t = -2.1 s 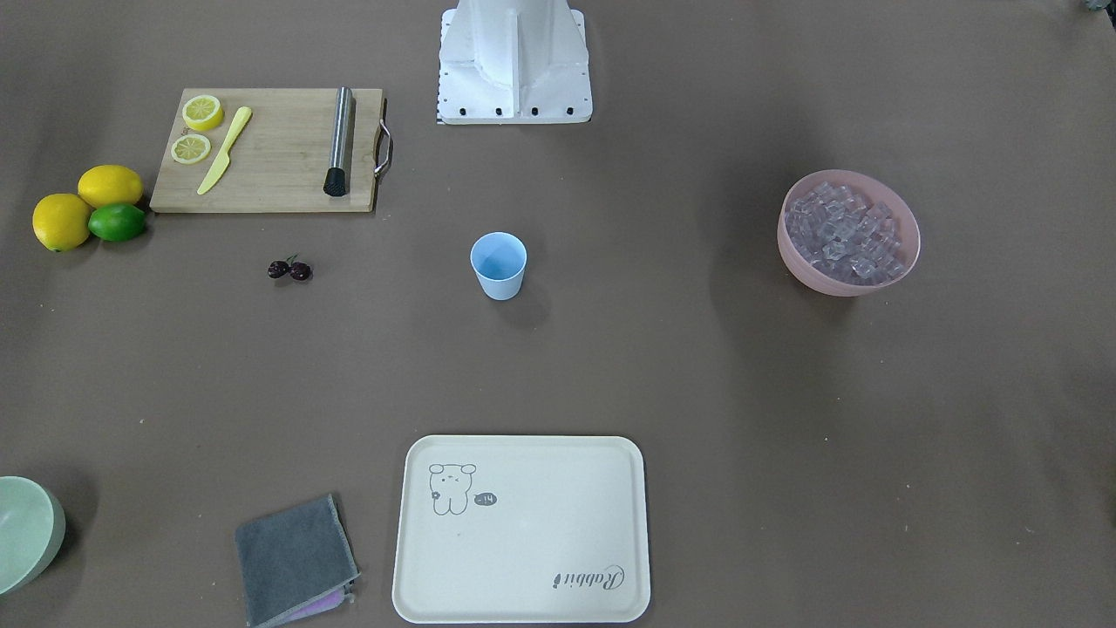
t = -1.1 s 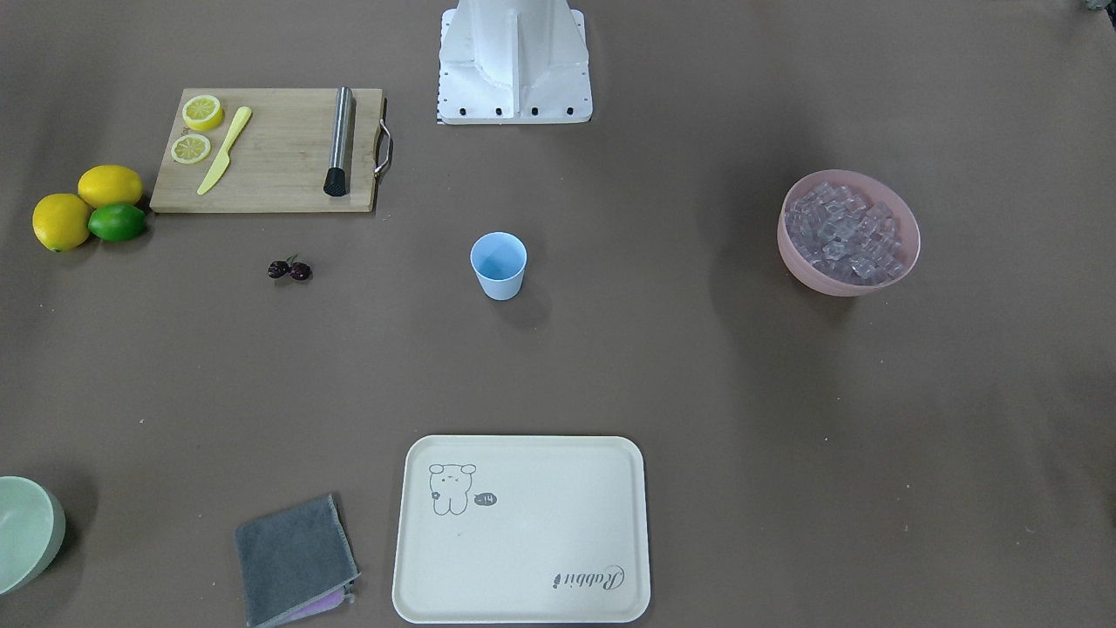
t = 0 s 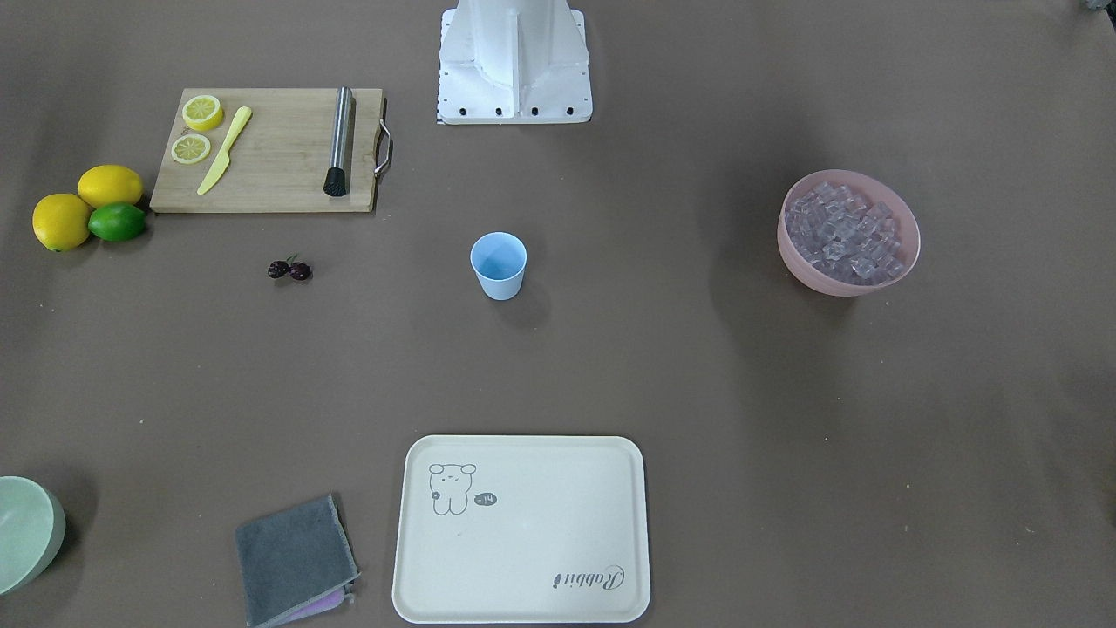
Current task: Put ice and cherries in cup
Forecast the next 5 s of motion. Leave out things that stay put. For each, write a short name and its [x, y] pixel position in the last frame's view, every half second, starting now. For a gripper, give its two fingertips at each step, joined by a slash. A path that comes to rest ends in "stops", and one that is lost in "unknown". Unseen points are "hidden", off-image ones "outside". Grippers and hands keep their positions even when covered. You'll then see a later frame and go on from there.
robot's left gripper: outside outside outside outside outside outside outside outside outside/[1044, 244] [1053, 257]/[981, 233] [946, 249]/[879, 231]

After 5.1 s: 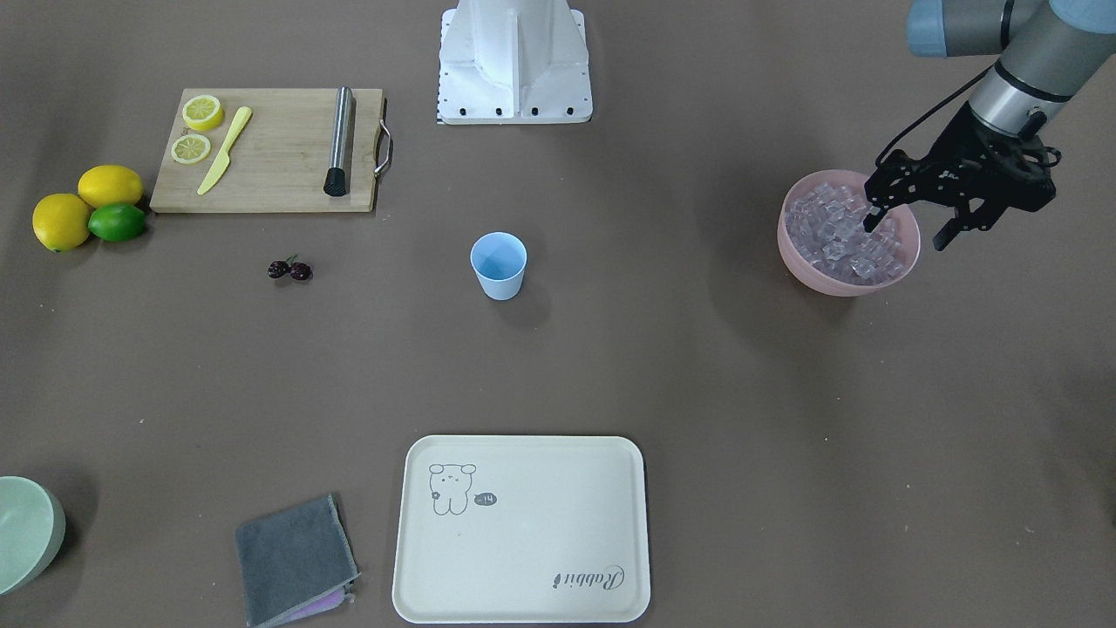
clear ice cube: [837, 249] [837, 249] [837, 249] [837, 249] [837, 249] [837, 249] [837, 249] [835, 245] [835, 237] [832, 223] [707, 222]
robot's left gripper: [935, 247]/[870, 230] [913, 244]/[851, 229] [887, 250]/[828, 238] [876, 251]/[817, 239] [862, 255]/[820, 246] [859, 258]/[824, 250] [852, 255]/[824, 248] [841, 250]/[823, 246] [844, 238]/[825, 233] [841, 229]/[822, 223] [714, 230]/[695, 222]

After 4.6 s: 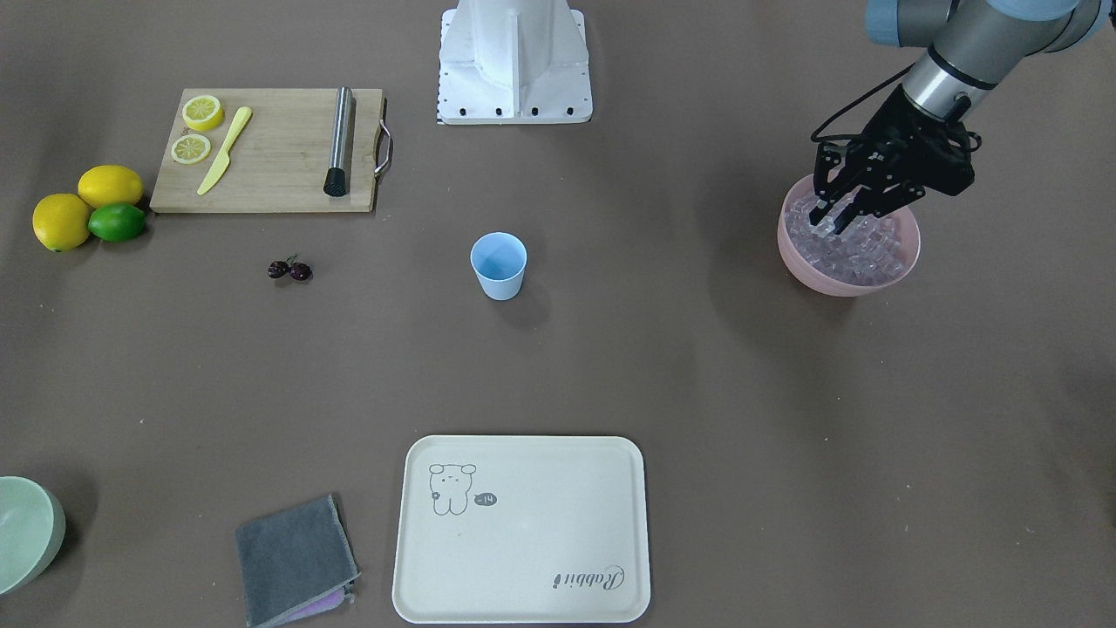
clear ice cube: [825, 223] [688, 222] [585, 225] [545, 236] [505, 246] [499, 262] [499, 276] stops
robot's left gripper: [832, 230]/[813, 223] [689, 228]/[670, 220] [547, 222]/[528, 214] [526, 244]/[508, 238] [510, 254]/[492, 247] [499, 251]/[476, 243] [528, 253]/[469, 231] [630, 235]/[565, 214] [841, 211]/[771, 193] [920, 206]/[850, 194] [895, 234]/[829, 225]

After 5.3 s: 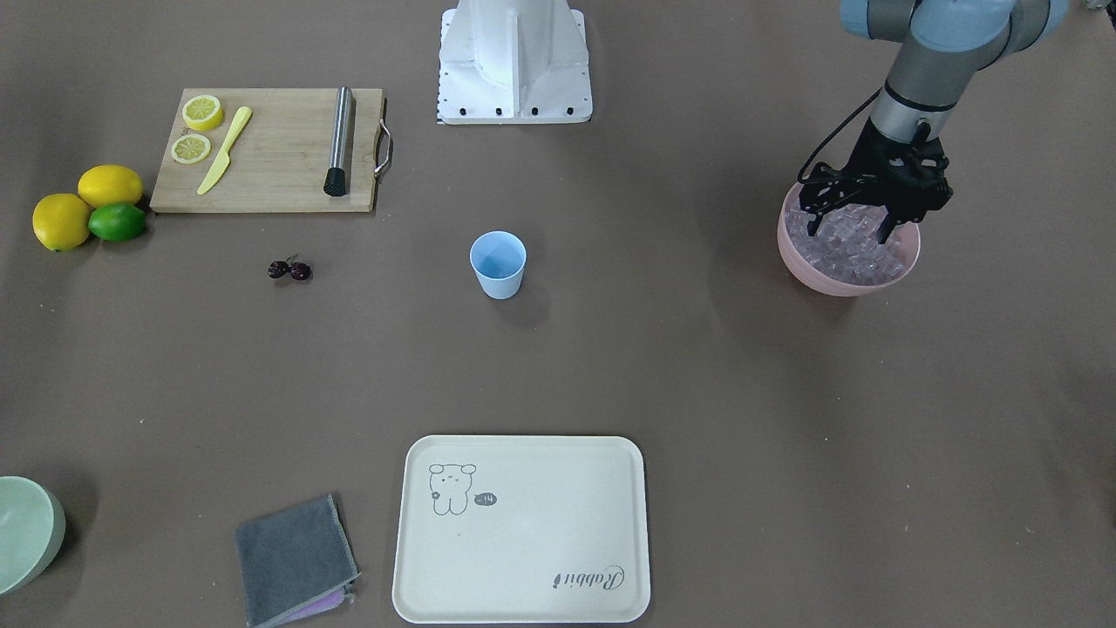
robot's left gripper: [878, 241]/[814, 233] [870, 235]/[808, 227] [859, 229]/[801, 219] [844, 223]/[793, 208] [843, 217]/[794, 199] [848, 235]/[799, 218] [849, 241]/[800, 226] [848, 238]/[799, 222] [848, 238]/[798, 222] [847, 237]/[797, 221] [839, 236]/[800, 223]

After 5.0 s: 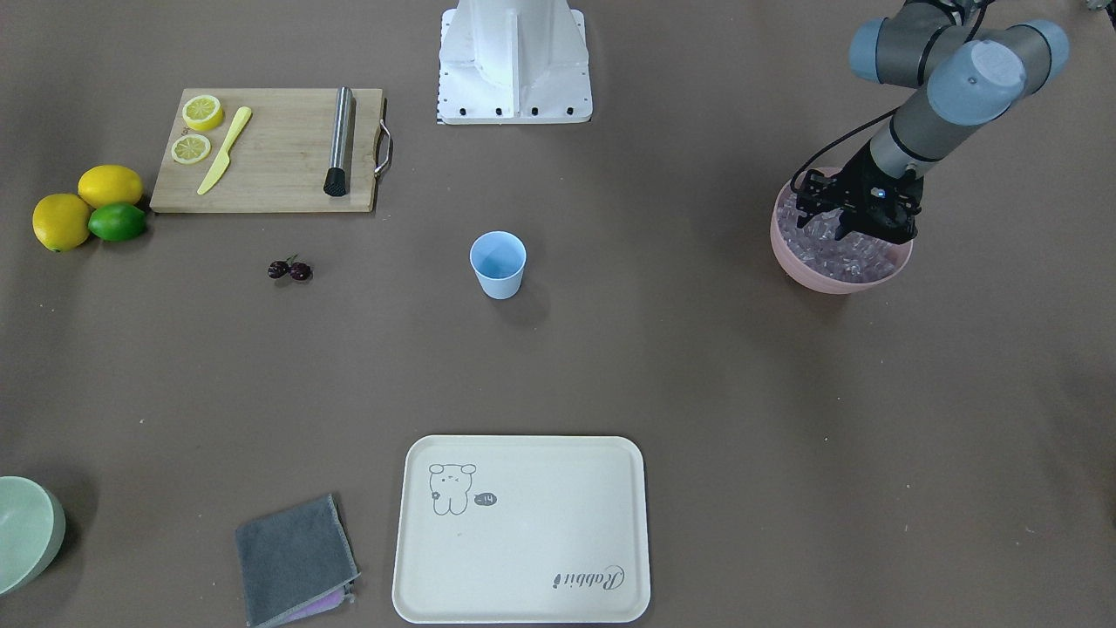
clear ice cube: [818, 230] [817, 230] [816, 229] [823, 222] [722, 222] [622, 222] [538, 224] [523, 236] [508, 248] [499, 258] [500, 267]
robot's left gripper: [839, 236]/[799, 223] [824, 233]/[810, 228] [824, 226]/[810, 221] [856, 229]/[840, 223] [808, 251]/[791, 244] [653, 246]/[636, 239] [522, 220]/[505, 214] [495, 241]/[478, 236] [503, 254]/[486, 250] [517, 260]/[489, 254] [560, 244]/[496, 231]

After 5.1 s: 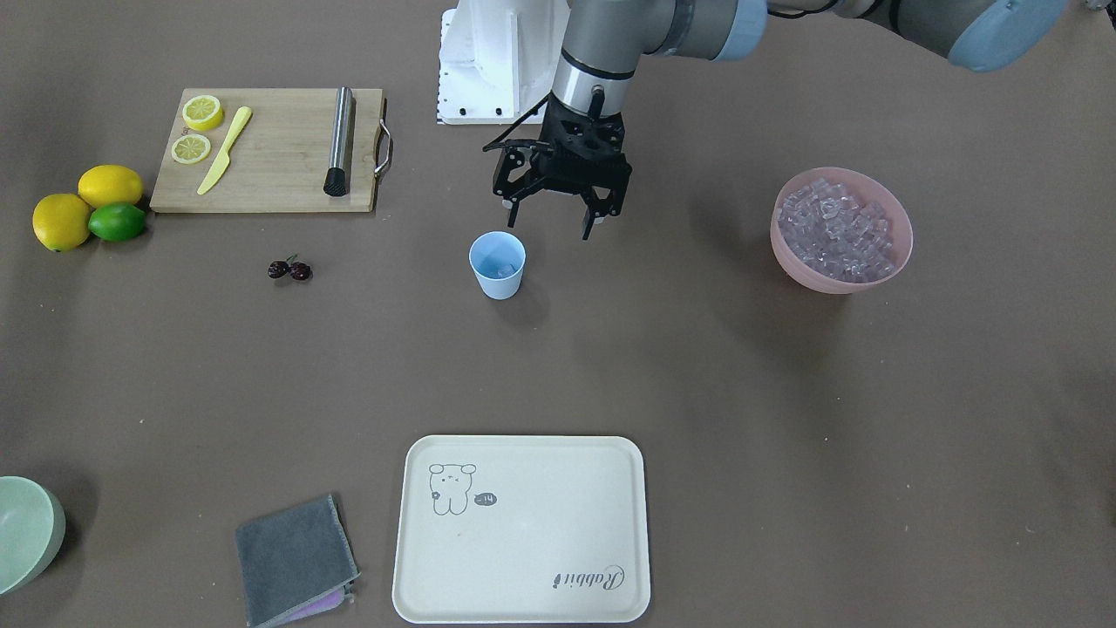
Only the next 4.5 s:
robot's left gripper: [581, 237]/[514, 225] [750, 235]/[676, 229] [855, 232]/[781, 233] [912, 214]/[841, 218] [909, 208]/[849, 216] [875, 201]/[823, 208] [857, 231]/[809, 236] [855, 226]/[809, 231] [842, 209]/[806, 211] [843, 206]/[808, 208]

